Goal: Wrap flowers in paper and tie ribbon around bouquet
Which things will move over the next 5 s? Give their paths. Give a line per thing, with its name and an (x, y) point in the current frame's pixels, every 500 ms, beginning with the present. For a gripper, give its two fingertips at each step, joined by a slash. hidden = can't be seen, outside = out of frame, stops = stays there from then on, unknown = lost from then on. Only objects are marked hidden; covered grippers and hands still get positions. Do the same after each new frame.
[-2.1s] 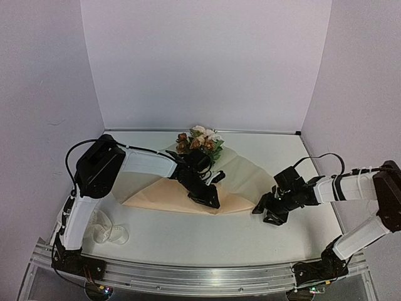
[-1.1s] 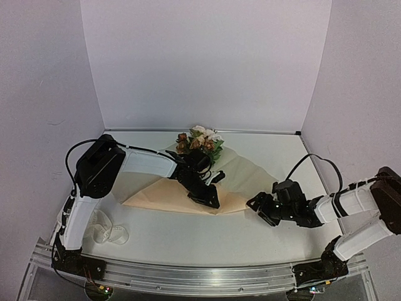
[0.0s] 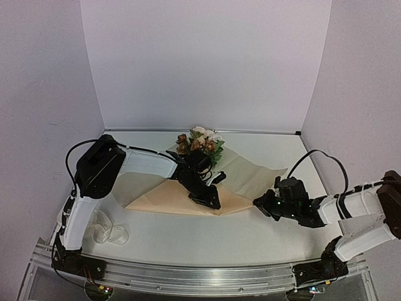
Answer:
peach wrapping paper: (197, 182) (200, 187) (203, 190) (204, 191) (205, 193) (203, 193) (194, 195) (188, 195) (183, 194) stops
artificial flower bouquet: (202, 152) (205, 156) (207, 158) stops
left gripper: (219, 209)/(221, 208) (230, 212)/(231, 210) (233, 212)/(235, 210) (234, 209)/(235, 208) (201, 209)/(202, 207) (193, 221)/(195, 218) (194, 213)/(197, 211) (190, 188)/(197, 185) (187, 168)/(197, 164) (185, 172)/(196, 169) (183, 170)/(192, 168)
right gripper: (253, 201)/(255, 205) (260, 201)/(263, 206) (265, 201)/(267, 206) (268, 202)/(269, 207) (274, 204)/(274, 209) (265, 197)/(266, 202) (231, 192)/(233, 195) (213, 193)/(214, 197) (197, 196)/(199, 199) (198, 202)/(199, 205) (199, 202)/(201, 205)

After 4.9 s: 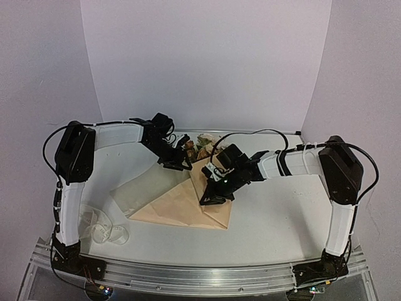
left gripper: (183, 170)/(192, 168) (184, 168)/(190, 167) (186, 167)/(188, 165) (185, 165)/(187, 163) (184, 162)/(185, 161) (175, 165)/(184, 163) (208, 186)/(209, 183) (199, 206)/(200, 203) (195, 210)/(197, 208) stops
right gripper: (199, 202)/(200, 205) (200, 204)/(203, 207) (200, 206)/(206, 208) (207, 211)/(212, 214) (213, 216)/(219, 220) (214, 218)/(221, 222) (214, 218)/(221, 222) (214, 218)/(220, 221) (214, 208)/(220, 212) (219, 192)/(223, 198) (228, 171)/(231, 177)

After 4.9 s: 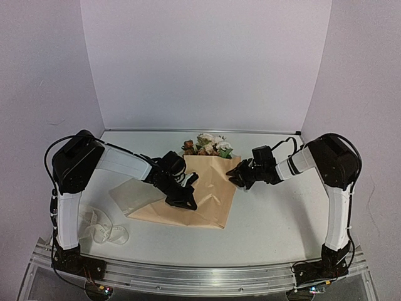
peach wrapping paper: (182, 193) (182, 193) (182, 193) (182, 193) (182, 193) (182, 193) (183, 193) (185, 191) (189, 188) (192, 185) (185, 190)
left gripper: (195, 210)/(197, 208) (195, 210)/(197, 208) (195, 194)/(197, 191) (165, 206)/(169, 202) (135, 218)/(142, 213) (132, 216)/(137, 210) (132, 216)/(136, 211) (136, 208)/(139, 203) (146, 194)/(148, 189) (154, 180)/(157, 175) (143, 207)/(133, 194)
right gripper: (226, 174)/(229, 179) (243, 155)/(246, 161) (236, 151)/(241, 157) (216, 182)/(221, 186) (197, 213)/(202, 214) (195, 214)/(200, 215) (195, 214)/(200, 215) (193, 213)/(198, 215) (191, 213)/(197, 214) stops

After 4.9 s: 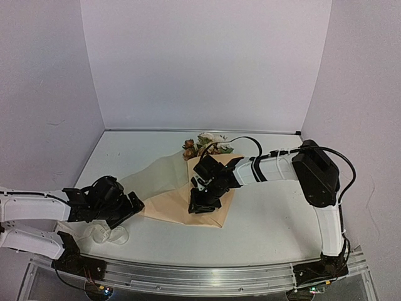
peach wrapping paper: (185, 190) (184, 190) (184, 190) (186, 188) (188, 186) (188, 185) (187, 185) (189, 184) (196, 183) (203, 182) (209, 182)
left gripper: (144, 206)/(133, 192) (140, 210)/(134, 200) (135, 213)/(136, 208) (138, 198)/(140, 193) (142, 189)/(144, 184) (143, 190)/(144, 186) (141, 192)/(142, 188) (143, 189)/(145, 184) (168, 186)/(170, 182) (195, 183)/(197, 180) (218, 184)/(219, 181)
right gripper: (189, 212)/(194, 213) (188, 212)/(194, 213) (187, 212)/(193, 213) (184, 210)/(192, 212) (183, 209)/(191, 210) (184, 208)/(190, 209) (182, 205)/(186, 207) (177, 203)/(181, 205) (195, 204)/(201, 207) (215, 205)/(222, 209) (231, 205)/(240, 209)

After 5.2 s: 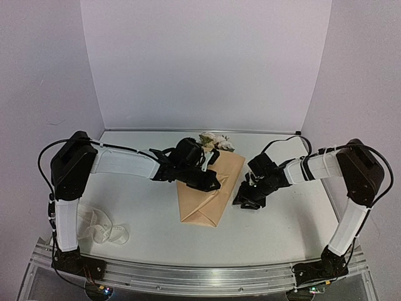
left gripper: (219, 188)/(221, 185) (219, 194)/(220, 191) (219, 194)/(221, 191) (201, 199)/(203, 196) (184, 204)/(185, 201) (197, 221)/(198, 218) (205, 213)/(206, 210) (188, 199)/(189, 196) stops
right gripper: (232, 204)/(241, 208) (235, 180)/(248, 189) (230, 176)/(236, 182) (229, 177)/(233, 180) (229, 177)/(231, 179) (231, 177)/(233, 180) (232, 179)/(236, 182) (227, 186)/(237, 192) (227, 181)/(241, 188) (225, 182)/(238, 189) (218, 194)/(227, 199)

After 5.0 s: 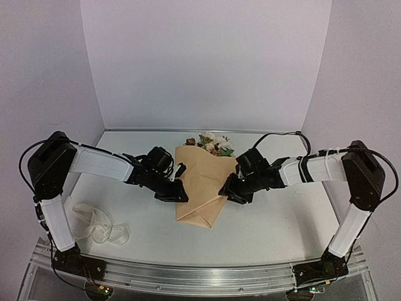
left gripper: (187, 202)/(189, 199) (182, 210)/(184, 207) (186, 223)/(188, 220) (193, 218)/(194, 215) (199, 212)/(201, 209) (201, 213)/(202, 211) (201, 215)/(202, 213) (198, 218)/(199, 215) (195, 220)/(197, 218) (191, 225)/(193, 222) (190, 226)/(192, 223)
right gripper: (218, 194)/(227, 199) (221, 197)/(222, 200) (225, 202)/(226, 205) (226, 201)/(229, 204) (227, 200)/(232, 203) (224, 202)/(232, 205) (221, 203)/(230, 208) (219, 206)/(225, 210) (217, 208)/(220, 211) (217, 209)/(220, 212) (218, 213)/(222, 216)

